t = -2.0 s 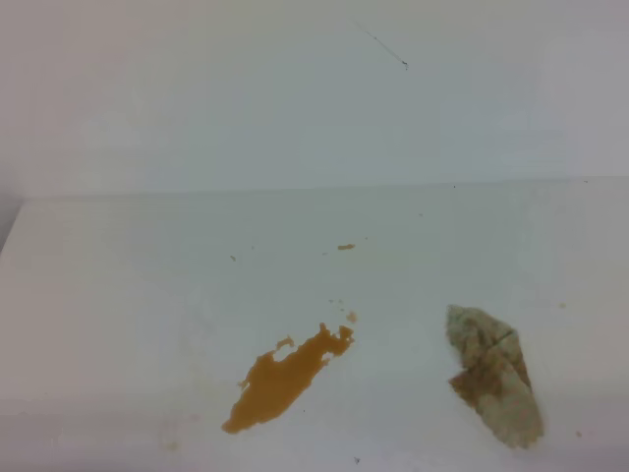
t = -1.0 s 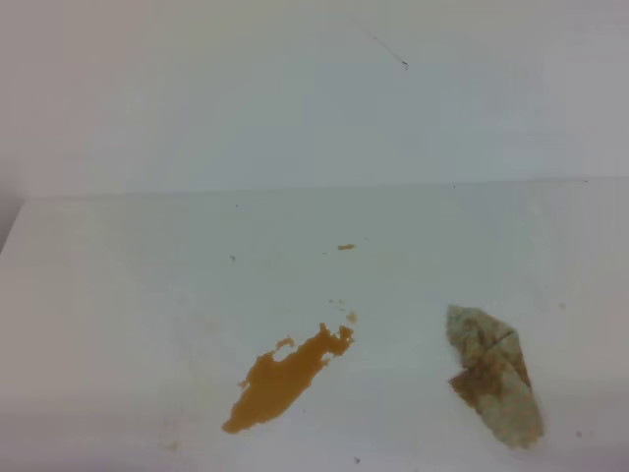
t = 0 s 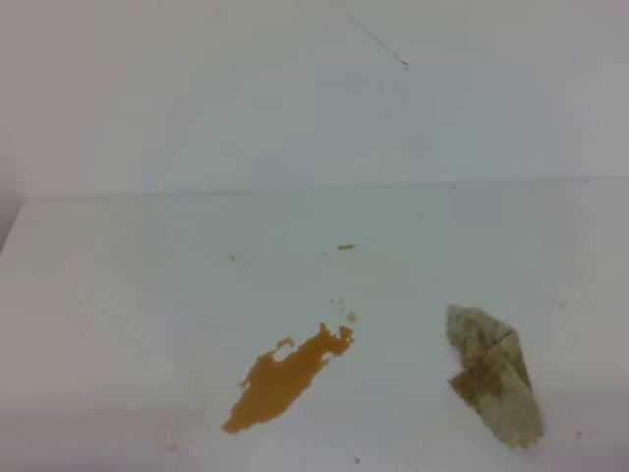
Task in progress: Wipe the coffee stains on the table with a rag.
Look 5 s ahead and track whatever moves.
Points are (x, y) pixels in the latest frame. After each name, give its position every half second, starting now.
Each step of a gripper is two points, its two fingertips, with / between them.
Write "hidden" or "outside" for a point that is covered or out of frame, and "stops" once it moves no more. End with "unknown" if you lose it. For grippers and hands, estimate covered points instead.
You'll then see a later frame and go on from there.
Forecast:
stained green rag: (495, 375) (495, 375) (495, 375) (495, 375) (495, 375) (495, 375) (495, 375) (495, 375) (495, 375) (483, 365) (419, 314)
robot's right gripper: outside outside outside outside outside outside outside (524, 300)/(563, 273) (494, 341)/(533, 313) (483, 353)/(509, 335) (426, 274)/(430, 272)

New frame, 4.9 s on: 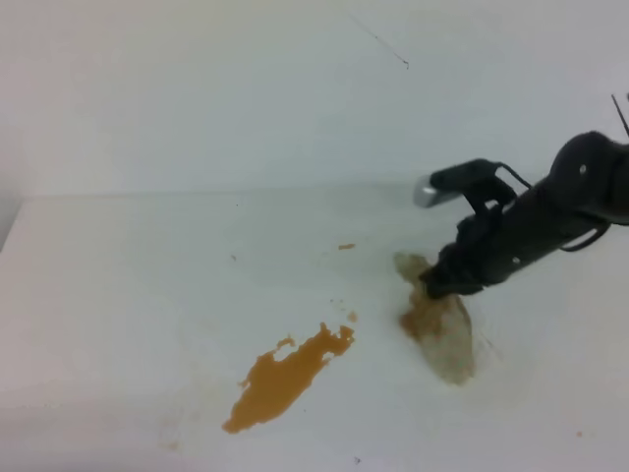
stained green rag: (437, 318) (346, 301) (298, 339) (245, 375) (190, 407) (204, 416) (253, 359) (320, 272) (401, 265) (440, 300) (434, 299)
robot's right gripper: (446, 294)/(450, 291) (357, 266)/(361, 264) (295, 319)/(298, 316) (243, 350)/(247, 347) (173, 378)/(177, 374) (190, 391)/(194, 387) (261, 329)/(264, 326) (293, 232)/(296, 229) (409, 219)/(413, 217) (444, 268)/(456, 263) (420, 237)/(472, 214)

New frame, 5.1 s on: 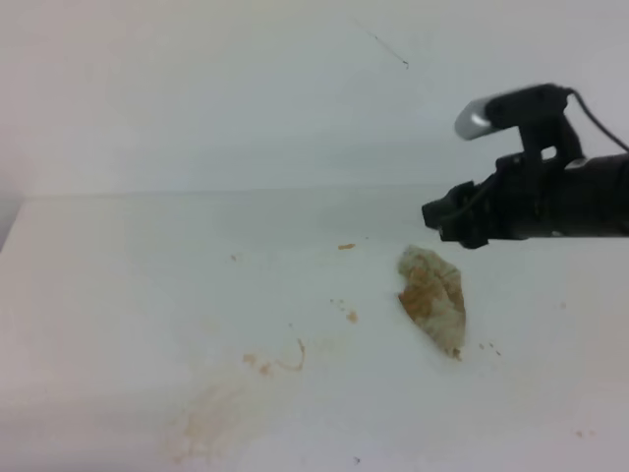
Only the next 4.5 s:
robot's right gripper: (426, 217)/(473, 194) (576, 122)/(580, 120) outside outside outside outside outside outside outside outside

